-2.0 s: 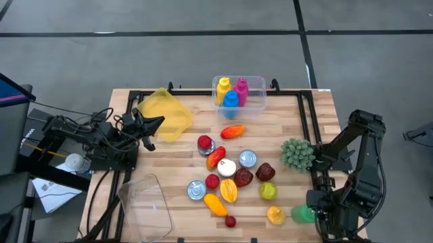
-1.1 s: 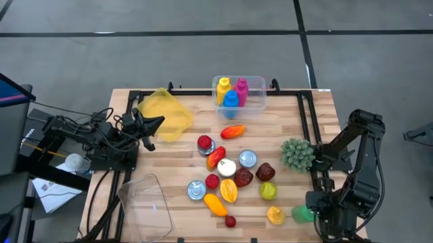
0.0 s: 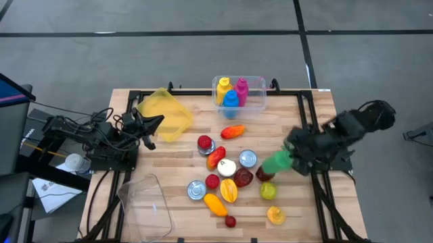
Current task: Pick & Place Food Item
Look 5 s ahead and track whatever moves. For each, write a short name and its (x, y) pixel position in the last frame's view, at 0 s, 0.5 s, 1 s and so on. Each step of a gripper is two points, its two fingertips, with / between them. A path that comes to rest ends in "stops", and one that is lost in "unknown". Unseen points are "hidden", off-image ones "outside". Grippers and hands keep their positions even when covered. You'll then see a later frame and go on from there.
green bottle: (279, 162) (264, 118) (255, 92) (255, 94) (256, 96) (255, 97) stops
robot's right gripper: (288, 154)/(289, 152) (272, 114)/(273, 112) (264, 82)/(266, 80) (262, 83)/(264, 82) (261, 88)/(263, 86) (258, 91)/(260, 90) (257, 94)/(259, 92) (253, 98)/(255, 96) (251, 100)/(257, 95) (251, 83)/(258, 76) (278, 87)/(285, 79)

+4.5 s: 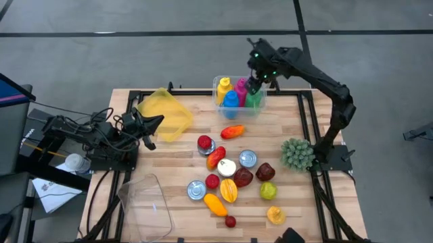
silver tin can: (196, 190) (196, 190) (196, 190) (196, 190) (196, 190) (197, 190) (197, 189) (196, 185) (195, 171) (195, 166) (195, 166)
robot's left gripper: (164, 116)/(164, 116) (168, 117)/(169, 119) (191, 144)/(193, 155) (195, 164)/(197, 176) (200, 173)/(199, 184) (202, 179)/(201, 186) (201, 179)/(201, 180) (196, 175)/(196, 175) (195, 163)/(195, 163) (191, 161)/(191, 161) (191, 157)/(192, 169)
robot's right gripper: (251, 83)/(258, 76) (278, 87)/(285, 79) (288, 114)/(292, 106) (281, 125)/(284, 117) (282, 130)/(284, 121) (282, 131)/(284, 122) (282, 131)/(284, 122) (282, 131)/(284, 122) (282, 131)/(284, 122) (276, 135)/(278, 125) (266, 141)/(268, 129)

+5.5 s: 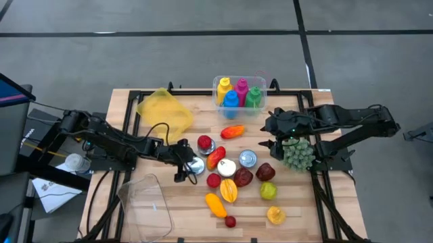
robot's left gripper: (197, 156)/(196, 172) (201, 158)/(199, 175) (201, 158)/(200, 174) (199, 161)/(199, 169) (197, 167)/(197, 167) (199, 166)/(199, 166) (198, 165)/(198, 165) (197, 164)/(197, 164) (197, 164)/(197, 164) (197, 163)/(197, 163) (199, 160)/(199, 161)
robot's right gripper: (258, 143)/(260, 131) (257, 143)/(259, 131) (257, 143)/(259, 131) (258, 144)/(260, 131) (259, 144)/(260, 131) (257, 143)/(259, 131) (234, 146)/(234, 133) (211, 161)/(208, 149) (203, 168)/(200, 157) (201, 170)/(198, 159) (199, 161)/(198, 155)

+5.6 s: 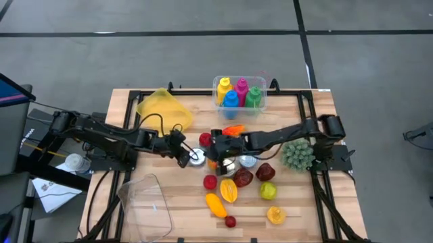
silver tin can: (197, 157) (195, 157) (194, 158) (192, 158) (184, 158) (182, 155) stops
robot's left gripper: (189, 153)/(190, 153) (188, 152)/(190, 153) (187, 157)/(187, 157) (181, 161)/(181, 161) (181, 161)/(181, 161) (187, 162)/(189, 163) (179, 152)/(181, 156) (178, 150)/(179, 156) (174, 145)/(176, 161) (176, 144)/(178, 158) (176, 149)/(177, 157)
robot's right gripper: (204, 155)/(204, 154) (210, 158)/(210, 154) (211, 159)/(211, 154) (212, 159)/(211, 155) (210, 161)/(209, 156) (210, 164)/(209, 154) (214, 163)/(213, 152) (221, 145)/(221, 133) (231, 133)/(232, 122) stops

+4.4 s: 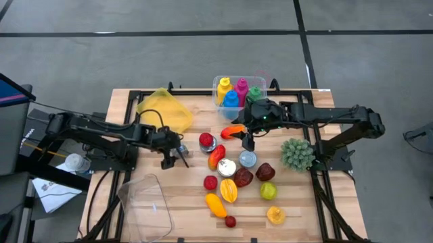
silver tin can: (179, 152) (181, 153) (183, 154) (179, 136) (174, 119) stops
robot's left gripper: (176, 144)/(178, 158) (176, 147)/(177, 157) (180, 152)/(181, 157) (164, 118)/(169, 120) (168, 117)/(172, 119) (167, 113)/(170, 113) (168, 115)/(171, 115) (171, 120)/(176, 120) (163, 110)/(171, 113) (177, 112)/(181, 120) (203, 128)/(203, 141)
robot's right gripper: (230, 134)/(231, 123) (229, 135)/(231, 124) (230, 134)/(231, 125) (230, 134)/(231, 125) (229, 134)/(231, 125) (229, 133)/(231, 125) (229, 130)/(231, 121) (230, 130)/(231, 122) (230, 130)/(231, 122) (230, 131)/(232, 122) (240, 137)/(241, 127)

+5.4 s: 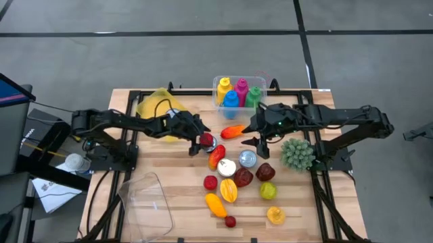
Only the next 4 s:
red apple: (206, 140) (206, 139) (205, 137) (197, 132) (174, 137) (157, 179) (146, 207) (145, 216) (145, 223)
robot's left gripper: (211, 132)/(211, 147) (209, 133)/(209, 147) (207, 132)/(208, 144) (199, 124)/(203, 134) (178, 132)/(173, 136) (162, 185)/(160, 190) (140, 205)/(141, 216) (145, 217)/(144, 230) (146, 220)/(145, 234)

